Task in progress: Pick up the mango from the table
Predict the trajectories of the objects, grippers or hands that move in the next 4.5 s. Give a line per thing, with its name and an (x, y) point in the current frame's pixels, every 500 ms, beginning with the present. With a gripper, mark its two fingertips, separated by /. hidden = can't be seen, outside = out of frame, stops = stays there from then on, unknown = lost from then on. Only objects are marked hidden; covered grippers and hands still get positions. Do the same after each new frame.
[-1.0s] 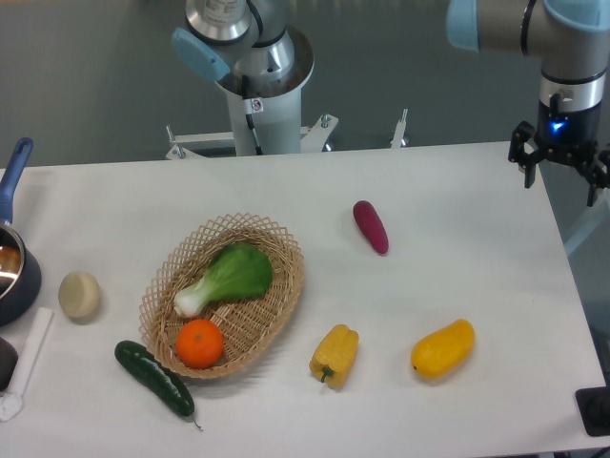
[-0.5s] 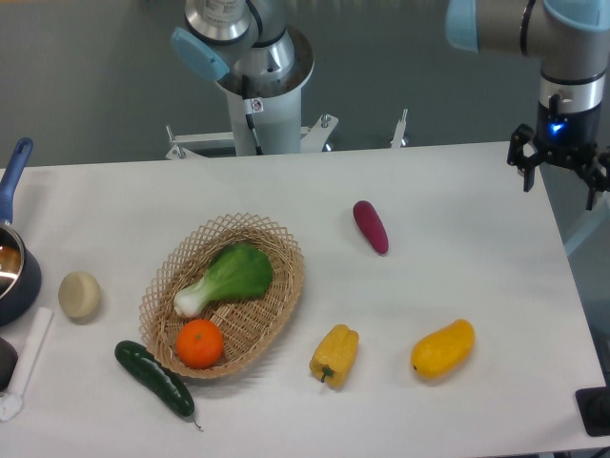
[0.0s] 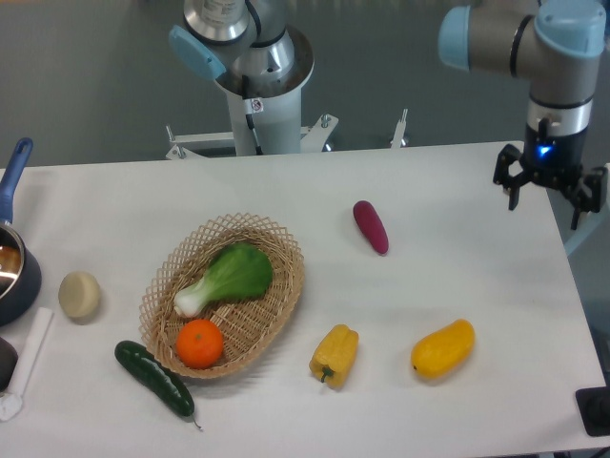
yellow mango: (443, 349) (443, 349) (443, 349) (443, 349) (443, 349) (443, 349) (443, 349) (446, 351) (455, 358) (461, 362)
gripper: (575, 223)/(517, 205) (545, 266)/(491, 245) (523, 301)/(472, 277) (506, 337)/(458, 308) (489, 354)/(445, 321) (475, 356)/(434, 322) (470, 359)/(430, 325) (463, 358)/(432, 331) (470, 358)/(447, 341) (489, 359)/(453, 349)

